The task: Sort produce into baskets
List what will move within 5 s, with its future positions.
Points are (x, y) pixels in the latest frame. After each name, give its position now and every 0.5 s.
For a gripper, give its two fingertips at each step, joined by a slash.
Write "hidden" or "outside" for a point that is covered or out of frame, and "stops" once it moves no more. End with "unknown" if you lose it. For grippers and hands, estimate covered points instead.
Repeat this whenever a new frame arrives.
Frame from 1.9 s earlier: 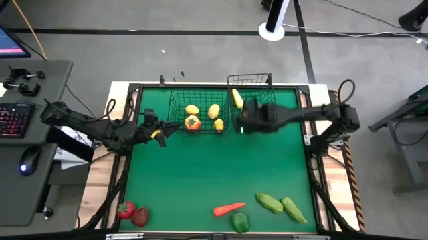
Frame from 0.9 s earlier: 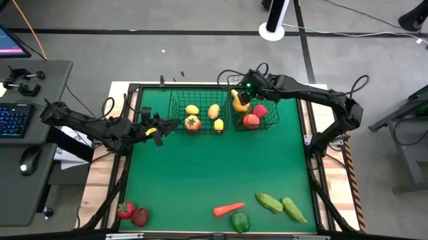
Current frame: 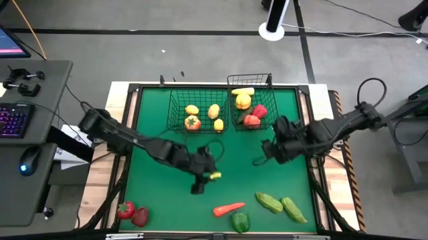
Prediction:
orange carrot: (228, 209) (228, 209) (228, 209) (228, 199) (230, 163) (237, 103) (240, 108) (243, 112) stops
robot's left gripper: (216, 171)/(215, 181) (218, 203)/(218, 217) (224, 203)/(225, 217) (220, 204)/(222, 217) (216, 161)/(218, 167) (236, 108)/(239, 112) (236, 106)/(242, 111) (229, 113)/(234, 120) (217, 146)/(220, 155) (218, 151)/(220, 158) (195, 125)/(189, 134)
robot's right gripper: (262, 141)/(276, 132) (268, 164)/(282, 155) (270, 167)/(284, 156) (268, 165)/(282, 154) (267, 164)/(281, 152) (264, 157)/(278, 151) (258, 152)/(272, 149) (258, 157)/(274, 152) (266, 214)/(277, 199) (267, 214)/(275, 199) (254, 169)/(254, 169)

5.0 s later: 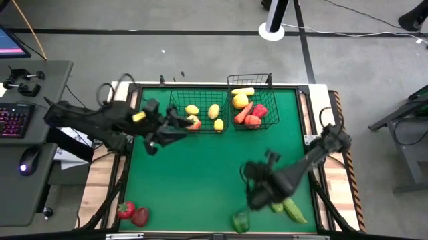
light green gourd: (273, 201) (273, 200) (271, 201) (257, 164) hidden hidden (261, 114) stops
robot's left gripper: (195, 125)/(189, 134) (193, 127)/(189, 136) (198, 130)/(195, 139) (198, 128)/(195, 137) (198, 128)/(195, 137) (198, 130)/(197, 139) (199, 124)/(198, 132) (199, 122)/(199, 130) (199, 122)/(199, 130) (199, 122)/(198, 130) (198, 127)/(198, 135)
robot's right gripper: (254, 169)/(254, 169) (268, 192)/(276, 184) (264, 205)/(275, 198) (257, 171)/(262, 166) (249, 102)/(265, 97) (256, 154)/(268, 141) (286, 220)/(299, 206) (283, 220)/(293, 205) (287, 212)/(289, 208) (260, 128)/(265, 125) (246, 90)/(258, 87)

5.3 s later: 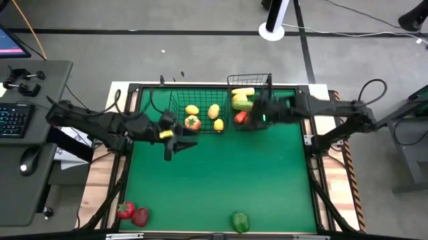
green bell pepper: (241, 222) (241, 222) hidden hidden hidden hidden hidden (241, 220) (240, 218) (239, 218) (235, 213)
robot's left gripper: (198, 133)/(198, 142) (202, 156)/(202, 165) (199, 163)/(197, 173) (196, 163)/(194, 175) (202, 162)/(200, 173) (202, 157)/(201, 167) (200, 161)/(200, 171) (196, 169)/(194, 180) (196, 166)/(196, 177) (196, 164)/(196, 175) (196, 162)/(197, 173)
robot's right gripper: (247, 115)/(257, 108) (244, 211)/(250, 207) (242, 223)/(253, 219) (237, 223)/(249, 217) (234, 217)/(243, 207) (233, 219)/(243, 203) (237, 222)/(251, 214) (238, 227)/(253, 221) (236, 225)/(250, 217) (234, 224)/(248, 218) (228, 215)/(239, 211)

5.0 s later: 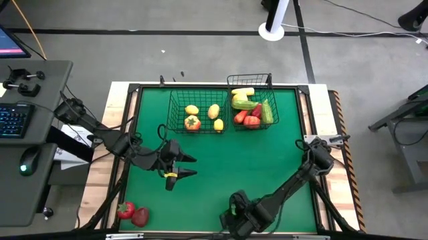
green bell pepper: (235, 213) hidden hidden hidden hidden (256, 89) (255, 93) stops
robot's left gripper: (196, 162)/(197, 173) (179, 144)/(177, 155) (165, 137)/(162, 148) (177, 131)/(180, 141) (195, 130)/(201, 137) (195, 126)/(200, 134) (184, 123)/(189, 131) (155, 185)/(156, 195) (135, 230)/(143, 236) (138, 226)/(146, 233) (137, 203)/(146, 211)
robot's right gripper: (228, 215)/(239, 211) (221, 177)/(229, 175) (233, 112)/(242, 112) (248, 84)/(258, 81) (256, 73)/(266, 69) (248, 80)/(257, 76) (246, 79)/(262, 74) (237, 94)/(251, 85) (236, 94)/(249, 84) stops

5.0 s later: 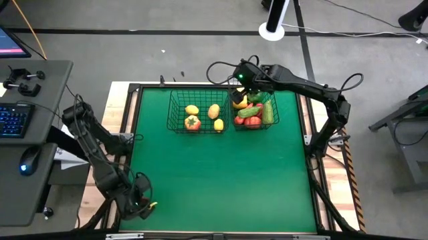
robot's left gripper: (137, 203)/(146, 211) (133, 199)/(147, 209) (134, 201)/(149, 211) (133, 203)/(149, 213) (144, 199)/(152, 207) (172, 124)/(181, 131) (179, 100)/(190, 107) (185, 106)/(196, 115) (170, 154)/(178, 166) (135, 192)/(144, 208) (121, 201)/(127, 219)
robot's right gripper: (234, 93)/(247, 83) (234, 93)/(247, 83) (233, 93)/(247, 83) (233, 93)/(247, 83) (234, 93)/(247, 83) (239, 106)/(253, 95) (243, 127)/(257, 115) (243, 131)/(259, 120) (243, 122)/(259, 110) (239, 120)/(253, 107) (238, 120)/(252, 106)

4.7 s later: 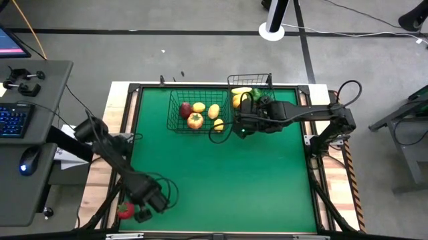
red tomato: (126, 210) (126, 211) (129, 209) (157, 165) (185, 121) (200, 110) (207, 121) stops
robot's left gripper: (128, 198)/(135, 216) (118, 201)/(123, 220) (128, 202)/(129, 215) (177, 141)/(182, 152) (192, 98)/(201, 103) (199, 99)/(208, 108) (209, 111)/(215, 125) (186, 122)/(183, 133) (171, 121)/(168, 130) (172, 124)/(171, 135) (173, 126)/(171, 136)
robot's right gripper: (238, 120)/(252, 107) (238, 120)/(252, 106) (239, 119)/(252, 105) (249, 117)/(264, 105) (248, 119)/(264, 108) (250, 117)/(266, 106) (260, 113)/(276, 101) (266, 136)/(279, 128) (267, 142)/(277, 134) (262, 126)/(269, 117) (254, 133)/(254, 125)

